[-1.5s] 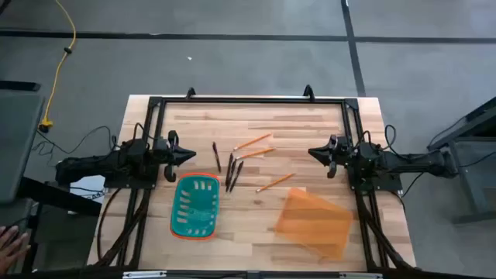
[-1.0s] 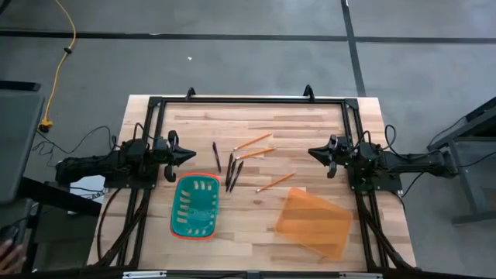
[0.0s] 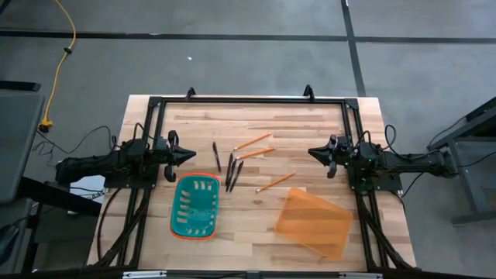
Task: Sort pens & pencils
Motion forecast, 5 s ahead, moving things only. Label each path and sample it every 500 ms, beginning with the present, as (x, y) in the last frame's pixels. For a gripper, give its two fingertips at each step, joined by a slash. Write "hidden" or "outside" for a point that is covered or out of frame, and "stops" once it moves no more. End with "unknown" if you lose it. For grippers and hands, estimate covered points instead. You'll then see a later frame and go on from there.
robot's left gripper: (196, 154)/(196, 154) (196, 154)/(196, 154) (196, 154)/(196, 154) (196, 154)/(196, 154) (196, 154)/(196, 154) (196, 154)/(196, 154) (195, 154)/(195, 154) (193, 147)/(193, 147) (187, 131)/(187, 131) (207, 137)/(207, 137) (213, 155)/(213, 155)

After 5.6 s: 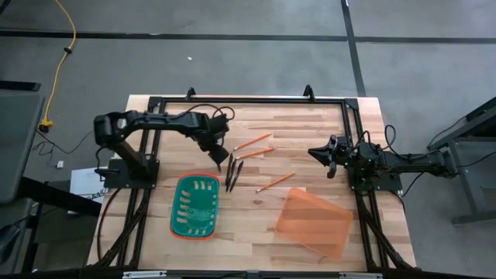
black pen: (216, 157) (216, 157) (216, 157) (216, 157) (216, 157) (216, 157) (216, 157) (216, 157) (219, 155) (223, 150) (234, 143)
robot's left gripper: (214, 151)/(218, 155) (217, 149)/(220, 154) (221, 144)/(218, 150) (222, 148)/(217, 152) (222, 148)/(217, 151) (219, 142)/(214, 145) (220, 150)/(214, 151) (218, 155)/(212, 156) (218, 156)/(214, 157) (221, 149)/(220, 149) (235, 142)/(235, 142)

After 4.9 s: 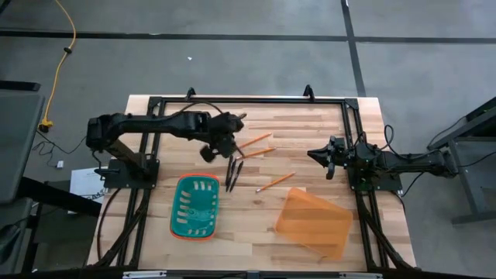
black pen: (234, 143) hidden hidden hidden hidden hidden (198, 207) stops
robot's left gripper: (234, 141)/(233, 142) (217, 168)/(218, 169) (198, 191)/(199, 192) (197, 203)/(198, 203) (197, 204)/(199, 205) (193, 204)/(198, 206) (199, 171)/(204, 174) (215, 145)/(219, 149) (224, 155)/(227, 159) (233, 158)/(235, 162) (230, 161)/(232, 165)

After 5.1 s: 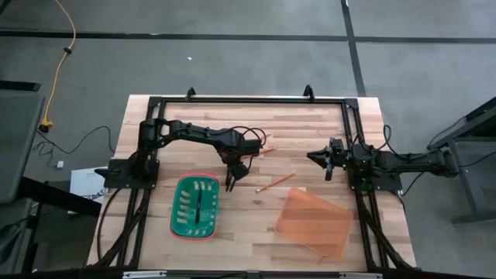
black pen: (229, 169) (229, 169) (229, 169) (229, 169) (229, 170) (229, 170) (229, 169) (229, 164) (232, 159) (219, 173) (201, 192)
robot's left gripper: (229, 161)/(232, 165) (230, 161)/(233, 165) (229, 161)/(231, 165) (224, 161)/(226, 165) (223, 163)/(226, 167) (227, 167)/(229, 170) (226, 166)/(229, 170) (228, 167)/(228, 168) (234, 158)/(234, 158) (222, 166)/(222, 167) (202, 182)/(202, 183)

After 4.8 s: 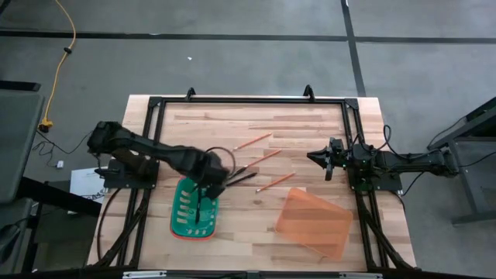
black pen: (205, 184) (198, 201) (202, 204) (205, 205) stops
robot's left gripper: (206, 177)/(207, 178) (199, 200)/(199, 201) (199, 201)/(200, 202) (195, 184)/(200, 187) (218, 166)/(223, 170) (236, 171)/(240, 176) (239, 169)/(242, 174) (233, 172)/(236, 177) (235, 175)/(236, 176) (242, 164)/(243, 165) (235, 167)/(235, 167)

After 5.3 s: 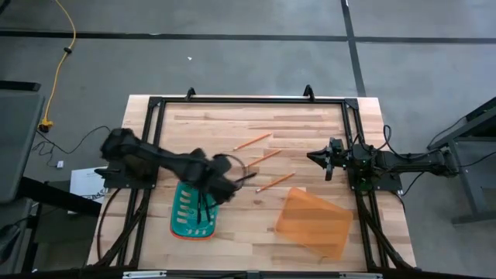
black pen: (217, 203) (201, 203) (200, 204) stops
robot's left gripper: (216, 172)/(217, 173) (207, 190)/(208, 191) (200, 198)/(201, 199) (196, 194)/(201, 198) (217, 177)/(221, 180) (235, 184)/(238, 188) (241, 180)/(244, 187) (240, 177)/(243, 184) (239, 178)/(241, 183) (241, 183)/(242, 184) (243, 179)/(243, 180)

